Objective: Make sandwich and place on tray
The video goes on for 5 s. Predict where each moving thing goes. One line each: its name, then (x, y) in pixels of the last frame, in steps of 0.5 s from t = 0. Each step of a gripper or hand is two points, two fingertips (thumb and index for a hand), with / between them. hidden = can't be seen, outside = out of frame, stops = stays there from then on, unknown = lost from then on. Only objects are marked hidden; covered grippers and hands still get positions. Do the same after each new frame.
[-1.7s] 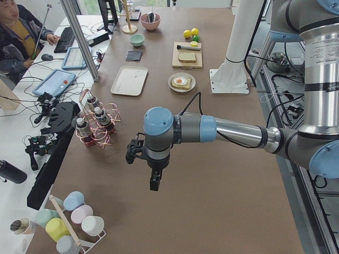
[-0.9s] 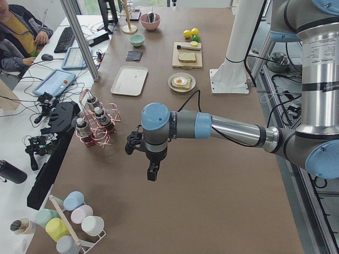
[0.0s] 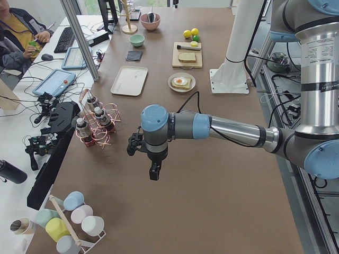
green-handled reacher stick: (42, 34) (42, 35) (42, 36) (42, 37) (42, 37) (41, 37) (40, 37) (37, 36) (34, 35) (32, 36) (33, 39)
robot's left gripper: (156, 178)/(162, 160) (159, 178)/(163, 160) (158, 175)/(164, 157) (156, 174)/(163, 156) (156, 174)/(162, 156) (156, 171)/(162, 154) stops
robot's right gripper: (177, 9)/(175, 5) (176, 15)/(175, 12) (176, 27)/(175, 24) (180, 37)/(180, 34) (183, 47)/(183, 44) (186, 54)/(186, 51) (187, 56)/(187, 53) (187, 56)/(187, 53) (187, 56)/(187, 55) (187, 56)/(187, 55) (184, 55)/(184, 55)

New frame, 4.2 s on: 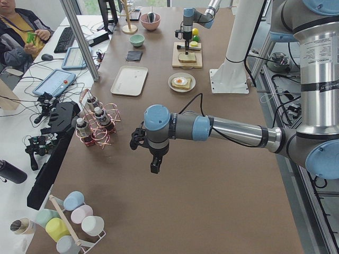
plain bread slice: (187, 58) (185, 59) (182, 60) (180, 62) (181, 69) (181, 74) (182, 78) stops
robot's left gripper: (157, 170)/(163, 153) (157, 169)/(162, 152) (157, 169)/(162, 151) (157, 168)/(162, 150) (157, 167)/(162, 149) (156, 166)/(162, 148) (156, 165)/(162, 147) (156, 165)/(162, 147) (156, 163)/(160, 145) (155, 140)/(156, 125) (160, 113)/(160, 100)
robot's right gripper: (187, 56)/(187, 55) (186, 55)/(186, 55) (182, 55)/(182, 55) (180, 61)/(180, 61) (182, 67)/(182, 67) (182, 72)/(182, 72) (182, 74)/(182, 74) (181, 75)/(181, 75) (181, 76)/(181, 75) (178, 70)/(180, 68) (169, 57)/(171, 55)

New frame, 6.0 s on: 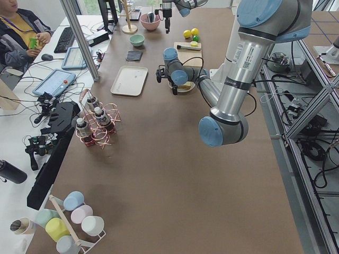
plain bread slice: (181, 79) (181, 79) (181, 79) (181, 79) (181, 79) (181, 79) (181, 79) (181, 79) (181, 78) (176, 77) (159, 75)
round white plate: (182, 83) (182, 83) (182, 83) (182, 83) (182, 83) (182, 83) (182, 83) (181, 82) (181, 81) (177, 79) (160, 77)
bread slice with fried egg: (181, 83) (181, 83) (181, 83) (181, 83) (181, 83) (181, 83) (181, 83) (181, 82) (181, 81) (176, 79) (159, 78)
robot's left gripper: (176, 95)/(175, 85) (178, 93)/(179, 85) (180, 93)/(180, 86) (182, 94)/(182, 87) (182, 95)/(182, 89) (183, 95)/(183, 90) (183, 95)/(183, 90) (184, 94)/(184, 92) (184, 91)/(184, 91) (178, 88)/(178, 88) (163, 86)/(163, 86)
robot's right gripper: (168, 35)/(169, 33) (172, 30)/(172, 28) (171, 26)/(170, 22) (171, 20)/(169, 15) (170, 20)/(169, 15) stops

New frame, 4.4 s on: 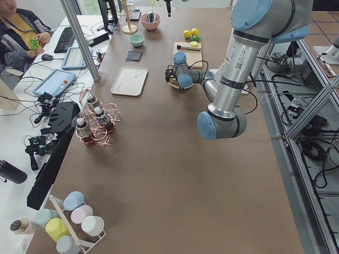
plain bread slice: (181, 77) (164, 76) (150, 75) (140, 75) (129, 75) stops
round white plate: (181, 80) (165, 78) (151, 77) (140, 77) (129, 77) (127, 78) stops
bread slice with fried egg: (181, 80) (164, 78) (150, 77) (140, 78) (129, 78) (127, 79) stops
robot's left gripper: (180, 89)/(180, 89) (168, 87)/(168, 87) (148, 84)/(148, 83) (133, 83)/(133, 83) (129, 85)/(129, 84) (130, 86)/(130, 85) (130, 86)/(129, 85) (132, 90)/(132, 83) (140, 98)/(141, 90) (144, 112)/(148, 102) (148, 138)/(155, 126)

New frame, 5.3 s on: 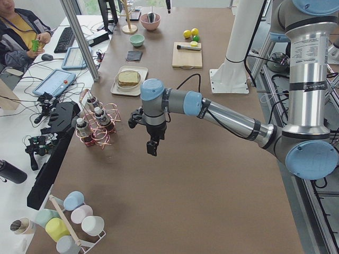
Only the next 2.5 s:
green-handled reacher stick: (36, 44) (36, 44) (36, 44) (37, 42) (39, 38) (40, 35)
hand on the right: (37, 38)/(39, 42) (37, 38)/(39, 42) (37, 38)/(39, 42) (40, 38)/(44, 40) (46, 37)/(51, 37) (51, 36)/(57, 34)
robot's left gripper: (154, 154)/(161, 139) (162, 170)/(169, 153) (164, 172)/(170, 154) stops
robot's right gripper: (170, 14)/(169, 10) (174, 11)/(172, 7) (176, 10)/(174, 5) stops

